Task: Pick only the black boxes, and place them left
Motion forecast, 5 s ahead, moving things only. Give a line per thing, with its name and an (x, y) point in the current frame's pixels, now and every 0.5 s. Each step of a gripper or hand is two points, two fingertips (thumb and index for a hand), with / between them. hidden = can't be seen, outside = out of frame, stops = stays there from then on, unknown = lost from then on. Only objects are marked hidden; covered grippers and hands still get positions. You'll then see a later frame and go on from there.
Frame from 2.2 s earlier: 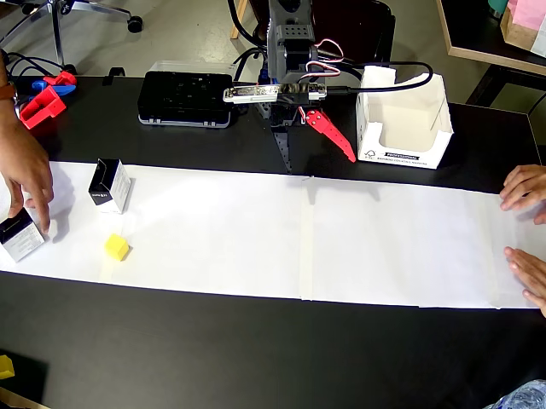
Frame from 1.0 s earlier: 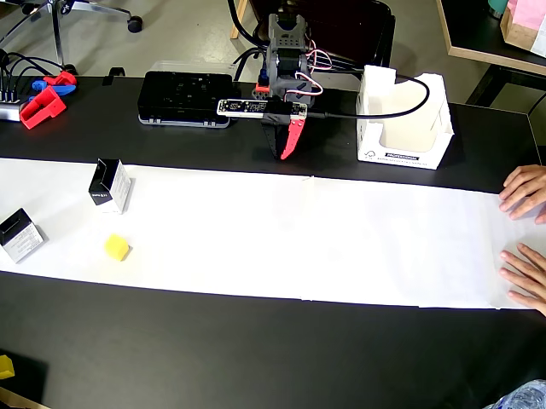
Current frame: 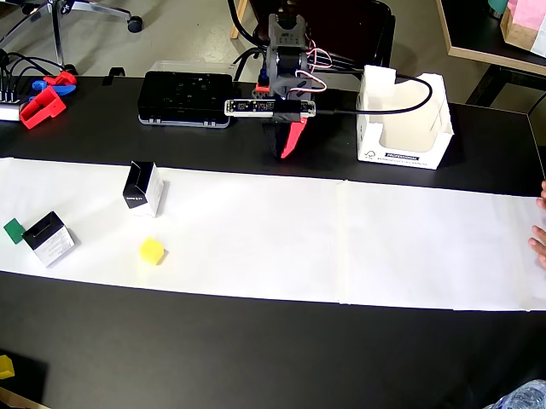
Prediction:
black and white box: (143, 189) (165, 191) (186, 193) (207, 195) (231, 197) (253, 199) (286, 193) (344, 163) (403, 107) (421, 92) (419, 107)
black and white box: (49, 239) (69, 242) (88, 244) (108, 246) (132, 248) (155, 250) (177, 253) (200, 255) (218, 255) (236, 257) (252, 258)
black and white box: hidden hidden hidden (5, 176) (19, 177) (35, 178) (53, 180) (70, 181) (85, 182) (100, 183) (113, 184)
yellow cube: (152, 251) (175, 254) (196, 256) (218, 259) (243, 261) (267, 262) (291, 264) (312, 266) (330, 267) (347, 269) (362, 270)
green cube: (15, 231) (33, 233) (51, 236) (70, 238) (92, 240) (113, 242) (134, 245) (154, 246) (171, 248) (188, 250) (203, 251)
orange cube: hidden hidden hidden hidden hidden (16, 242) (35, 245) (52, 247) (67, 249) (82, 250) (96, 251)
hand on the left: outside outside outside outside outside outside outside outside outside (5, 23)/(37, 35) (3, 31)/(53, 41)
hand (person's right) on the right: (544, 219)/(537, 203) (544, 213)/(530, 198) (544, 210)/(529, 194) (544, 206)/(530, 191) (544, 201)/(534, 185) (544, 199)/(536, 182) outside (544, 200)/(542, 187) outside outside outside
hand (person's left) on the right: (544, 225)/(533, 228) outside outside outside outside outside (544, 222)/(542, 242) outside outside outside (541, 222)/(542, 239)
gripper: (280, 157)/(280, 157) (277, 133)/(301, 136) (254, 127)/(307, 138) (208, 136)/(274, 155) (181, 182)/(245, 200) (240, 197)/(300, 209) (276, 213)/(293, 218) (344, 173)/(362, 177) (406, 120)/(425, 119) (413, 102)/(430, 102) (413, 106)/(452, 106)

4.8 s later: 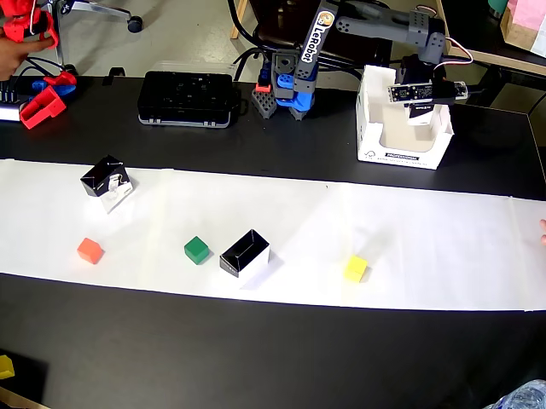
black and white box: (245, 257) (263, 259) (281, 260) (299, 261) (315, 260) (322, 259) (351, 241) (408, 128) (408, 85) (391, 95) (413, 130)
black and white box: (108, 183) (122, 185) (137, 186) (153, 187) (170, 188) (188, 188) (210, 190) (230, 192) (251, 193) (268, 193) (282, 195)
yellow cube: (356, 269) (372, 271) (389, 271) (406, 272) (421, 272) (439, 273) (459, 273) (478, 273) (494, 274) (509, 274) (520, 275)
green cube: (196, 251) (213, 252) (231, 253) (248, 255) (266, 255) (285, 257) (308, 257) (331, 259) (351, 260) (369, 261) (381, 262)
orange cube: (90, 251) (105, 253) (122, 254) (138, 256) (155, 257) (174, 259) (196, 260) (219, 262) (239, 262) (258, 264) (272, 265)
hand on the left: (3, 31)/(53, 41) outside outside outside outside outside outside outside outside outside (3, 14)/(28, 22)
gripper: (411, 111)/(429, 112) (415, 96)/(457, 88) (379, 123)/(433, 127) (321, 152)/(376, 186) (310, 196)/(364, 239) (309, 242)/(353, 275) (343, 238)/(361, 246) (400, 132)/(422, 131) (398, 89)/(417, 83) (380, 100)/(398, 95) (402, 111)/(446, 100)

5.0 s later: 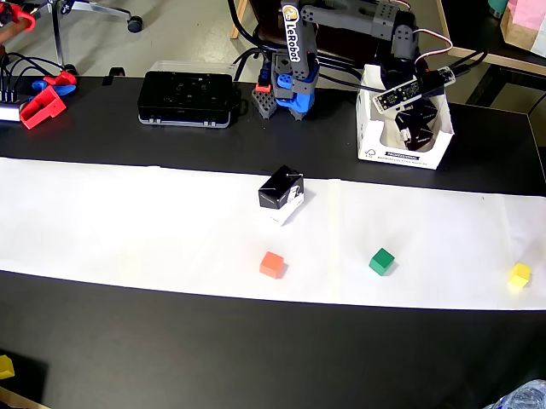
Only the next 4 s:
black and white box: (282, 195) (296, 196) (314, 198) (328, 199) (343, 193) (359, 183) (414, 111) (390, 94) (381, 120)
yellow cube: (520, 275) (531, 276) (541, 277) (543, 309) (542, 330) stops
green cube: (381, 262) (396, 262) (412, 264) (426, 265) (441, 265) (457, 266) (480, 267) (497, 268) (512, 269)
orange cube: (272, 265) (288, 266) (305, 267) (320, 268) (336, 269) (355, 270) (381, 271) (401, 273) (418, 274)
hand on the left: (3, 14)/(28, 22) outside outside outside outside (334, 36)/(343, 61) (334, 34)/(338, 57) (332, 29)/(336, 51) outside
gripper: (402, 111)/(446, 100) (376, 76)/(429, 44) (289, 105)/(347, 118) (299, 145)/(353, 186) (316, 180)/(371, 218) (334, 197)/(349, 205) (412, 123)/(429, 120) (381, 99)/(396, 97) (369, 92)/(423, 68)

